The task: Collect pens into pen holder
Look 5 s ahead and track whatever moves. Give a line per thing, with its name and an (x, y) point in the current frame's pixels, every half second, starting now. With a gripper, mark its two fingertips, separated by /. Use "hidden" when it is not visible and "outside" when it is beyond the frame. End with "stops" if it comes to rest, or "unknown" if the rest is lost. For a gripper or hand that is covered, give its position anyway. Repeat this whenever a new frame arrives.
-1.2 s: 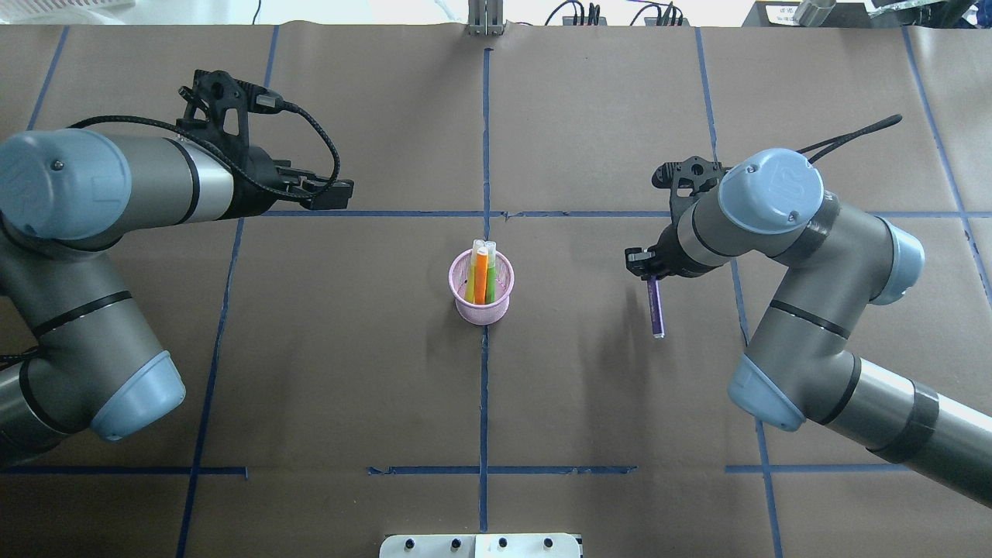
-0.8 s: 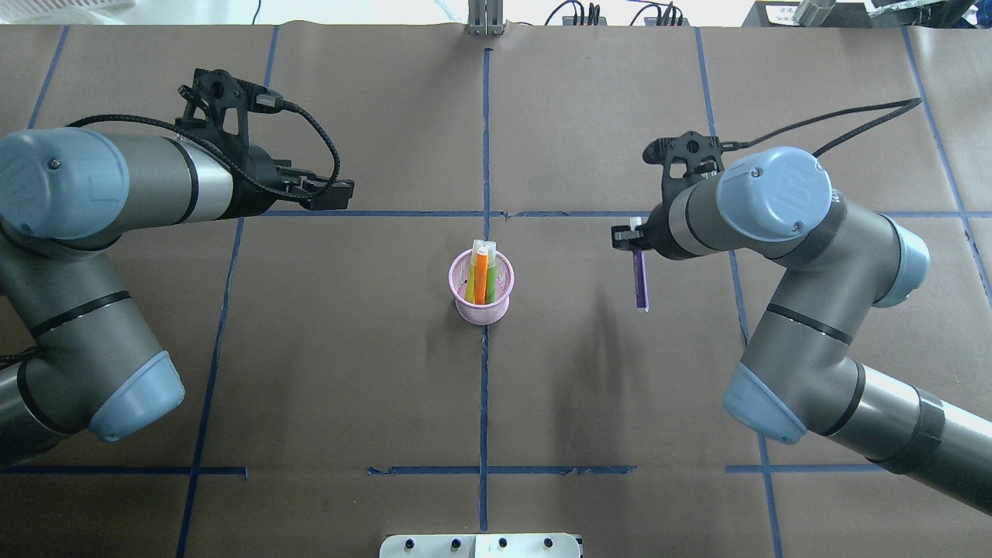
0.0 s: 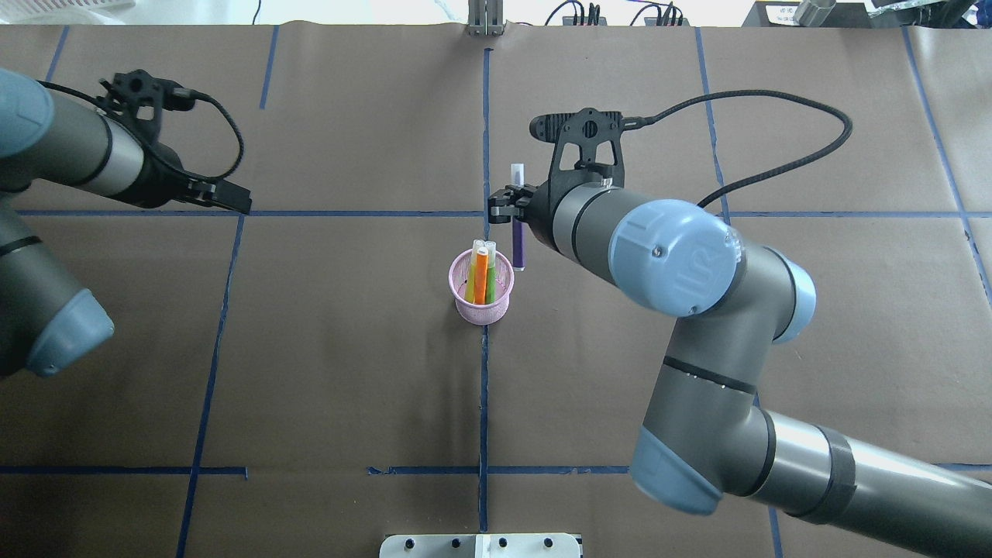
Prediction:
purple highlighter pen: (518, 217) (491, 240) (481, 256) (480, 257) (479, 266) (479, 279) stops
robot's left gripper: (221, 203)/(277, 216) (153, 189)/(213, 196) (140, 195)/(199, 200) (135, 200)/(194, 204) (136, 201)/(194, 205) (135, 200)/(194, 204) (105, 187)/(163, 189) (3, 171)/(65, 179) outside outside outside
robot's right gripper: (512, 196)/(524, 195) (483, 222)/(495, 221) (472, 238)/(483, 235) (475, 239)/(486, 236) (467, 249)/(486, 243) (440, 250)/(495, 232) (521, 214)/(586, 193) (761, 177)/(827, 156) (985, 199)/outside outside outside

